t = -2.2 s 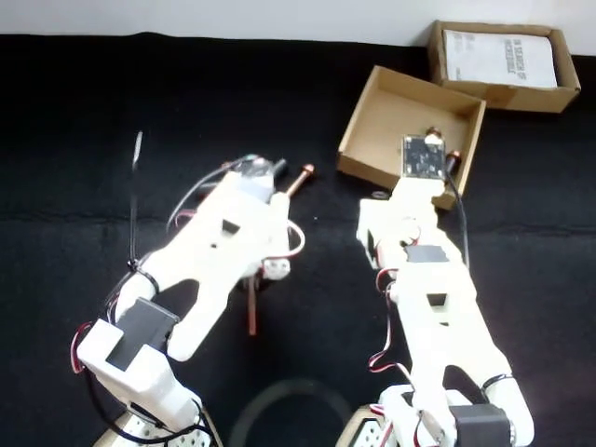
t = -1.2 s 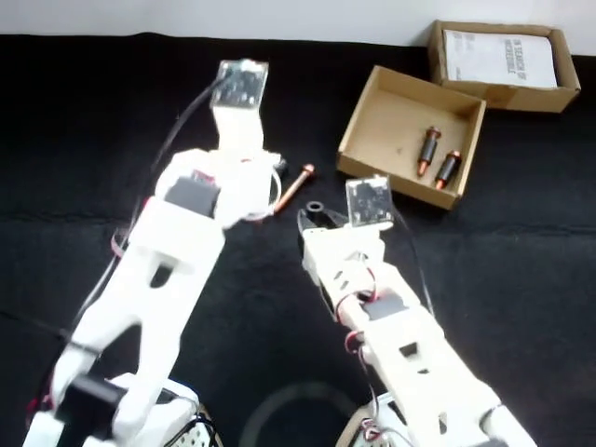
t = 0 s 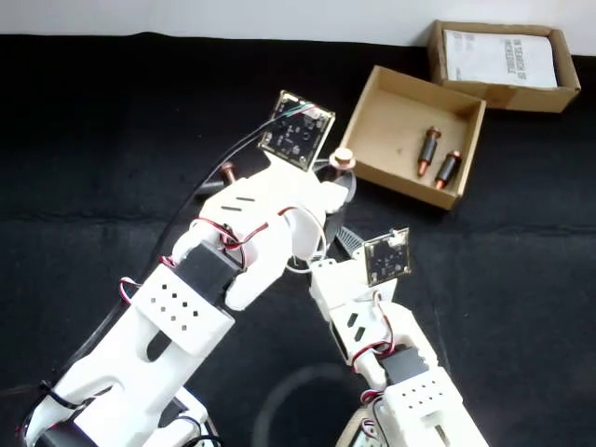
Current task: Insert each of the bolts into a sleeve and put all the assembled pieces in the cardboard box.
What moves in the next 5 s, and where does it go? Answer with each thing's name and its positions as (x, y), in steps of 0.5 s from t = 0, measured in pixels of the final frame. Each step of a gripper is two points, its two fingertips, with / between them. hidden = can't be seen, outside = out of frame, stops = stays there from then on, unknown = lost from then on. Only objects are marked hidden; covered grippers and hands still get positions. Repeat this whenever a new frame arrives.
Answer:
copper bolt: (337, 178) (333, 192) (332, 186) (333, 184) (332, 195) (332, 219) (348, 229) (382, 209) (433, 170) (437, 115) hidden
black sleeve: hidden hidden hidden hidden hidden hidden (349, 226) (383, 206) (433, 166) (440, 108) hidden
left gripper: (332, 167)/(347, 172) (328, 180)/(344, 186) (327, 174)/(342, 180) (328, 171)/(344, 177) (326, 182)/(341, 188) (318, 200)/(346, 215) (300, 210)/(354, 241) (255, 214)/(305, 240) (175, 208)/(188, 209) (136, 219)/(143, 220) (116, 233)/(123, 234)
right gripper: (310, 231)/(333, 225) (312, 229)/(335, 223) (316, 225)/(339, 221) (316, 225)/(339, 221) (317, 225)/(341, 220) (324, 221)/(348, 218) (335, 216)/(361, 215) (368, 194)/(396, 197) (416, 154)/(448, 160) (426, 91)/(453, 99) (428, 78)/(450, 88)

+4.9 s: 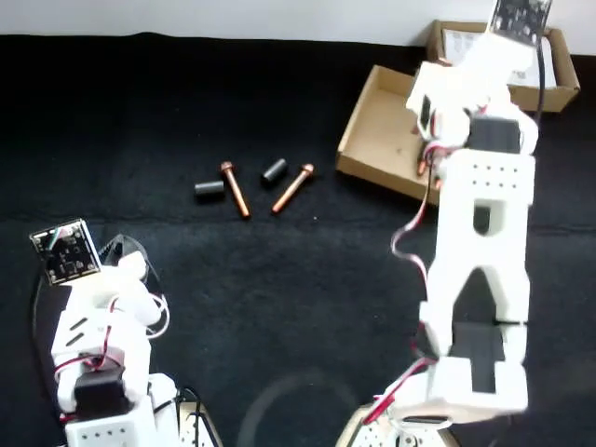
copper bolt: hidden (416, 101) hidden hidden hidden (417, 135) (417, 135) (417, 135) (417, 135) (417, 135) hidden
left gripper: (118, 236)/(126, 237) (106, 223)/(114, 225) (117, 236)/(125, 237) (122, 241)/(129, 242) stops
right gripper: (431, 76)/(453, 87) (415, 85)/(434, 96) (413, 111)/(432, 117) (404, 123)/(428, 127) (390, 125)/(422, 128) (337, 129)/(370, 129) (293, 140)/(323, 150) (264, 162)/(291, 174) (267, 164)/(291, 175) (290, 152)/(309, 159) (349, 104)/(372, 106)

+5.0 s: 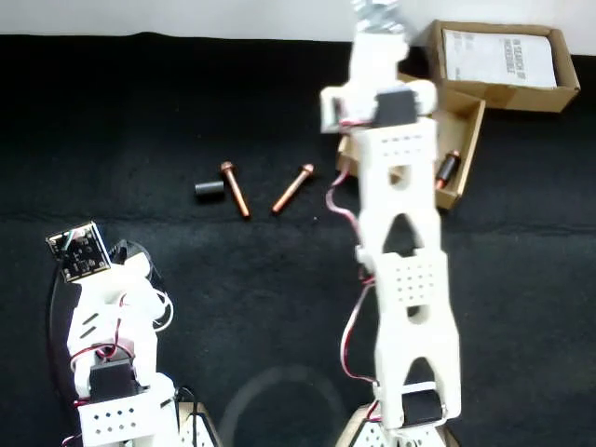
black sleeve: hidden (457, 37) (546, 30) hidden (582, 262) (548, 174) (508, 171) (513, 182) (518, 193) (522, 204) (519, 207)
left gripper: (122, 241)/(129, 242) (137, 264)/(145, 266) (134, 297)/(142, 298) (107, 289)/(115, 290) (108, 252)/(121, 253) (199, 197)/(223, 198) (229, 162)/(255, 163) (248, 167)/(273, 171) (267, 172)/(292, 179) (286, 177)/(310, 187) (286, 172)/(311, 183)
right gripper: (349, 104)/(372, 106) (440, 34)/(474, 40) (552, 80)/(579, 106) (584, 200)/(594, 233) (558, 255)/(591, 262) (528, 159)/(568, 175) (493, 158)/(526, 169) (499, 169)/(530, 179) (505, 179)/(534, 190) (511, 190)/(538, 201) (508, 193)/(535, 205)

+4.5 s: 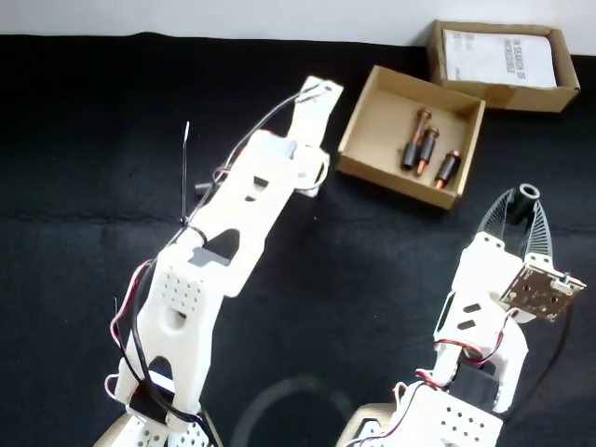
copper bolt: hidden hidden (293, 188) hidden hidden hidden hidden hidden hidden (205, 124) (234, 140)
black sleeve: (522, 204) (519, 207) (517, 210) (517, 210) (500, 211) (446, 210) (399, 204) (388, 205) (377, 205) (362, 207) (349, 210)
left gripper: (286, 177)/(310, 187) (286, 172)/(311, 183) (288, 170)/(310, 181) (292, 173)/(307, 182) (294, 161)/(304, 168) (292, 120)/(304, 125) (276, 89)/(290, 93) (239, 89)/(256, 94) (203, 88)/(222, 94) (196, 111)/(216, 116) (228, 128)/(245, 132)
right gripper: (511, 190)/(538, 201) (508, 193)/(535, 205) (506, 196)/(533, 207) (506, 196)/(533, 207) (489, 197)/(516, 207) (433, 198)/(460, 204) (385, 196)/(412, 197) (374, 197)/(400, 197) (364, 198)/(389, 197) (349, 200)/(373, 199) (336, 203)/(360, 200)

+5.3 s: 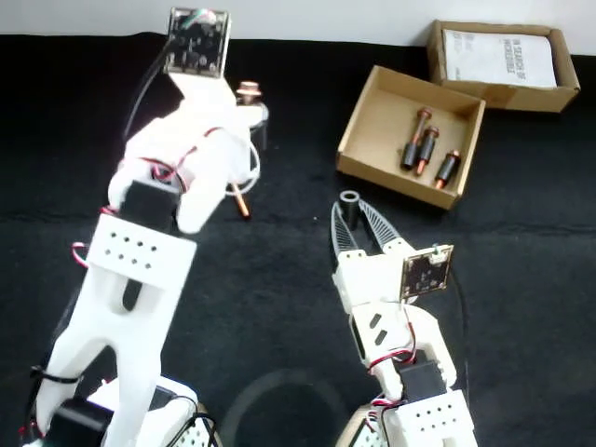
copper bolt: (247, 112) (287, 112) (309, 130) (336, 156) (338, 149) (346, 136) (346, 149) (343, 167) (344, 189) (347, 204) (353, 207)
left gripper: (240, 102)/(258, 105) (280, 103)/(297, 107) (301, 124)/(318, 128) (329, 150)/(346, 156) (331, 142)/(347, 148) (340, 127)/(357, 133) (340, 140)/(357, 147) (336, 156)/(353, 163) (327, 173)/(360, 182) (308, 192)/(342, 200) (272, 212)/(287, 217)
right gripper: (336, 203)/(360, 200) (336, 203)/(360, 200) (336, 203)/(360, 200) (332, 205)/(356, 201) (325, 208)/(348, 203) (325, 208)/(348, 203) (329, 208)/(352, 204) (330, 208)/(353, 206) (332, 207)/(356, 205) (335, 206)/(361, 204) (340, 204)/(366, 201)

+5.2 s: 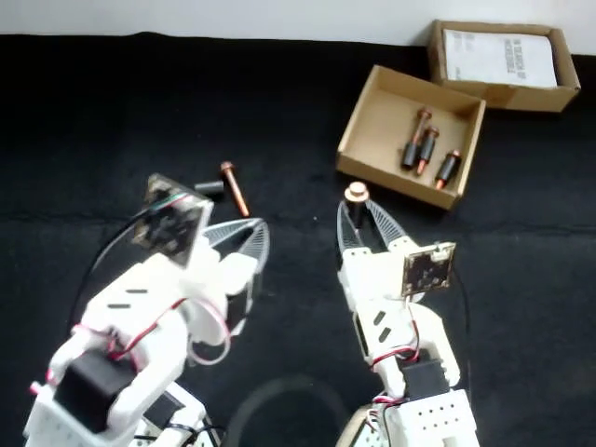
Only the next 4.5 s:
copper bolt: (356, 209) (402, 133) (408, 86) (401, 119) (397, 132) (397, 137) stops
black sleeve: (356, 210) (402, 134) (411, 77) hidden hidden hidden (401, 131) stops
left gripper: (258, 220)/(265, 223) (184, 212)/(192, 213) (160, 238)/(168, 240) (156, 245)/(164, 247) (155, 247)/(163, 249) (151, 248)/(158, 249) (111, 264)/(119, 264) (64, 288)/(72, 285) (71, 290)/(78, 287) (71, 290)/(78, 287)
right gripper: (342, 203)/(368, 200) (386, 127)/(417, 124) (397, 70)/(424, 77) (398, 105)/(417, 115) (393, 120)/(410, 129) (352, 129)/(380, 136) (275, 161)/(299, 152) (229, 192)/(241, 171) (209, 205)/(210, 177) (209, 201)/(210, 180)

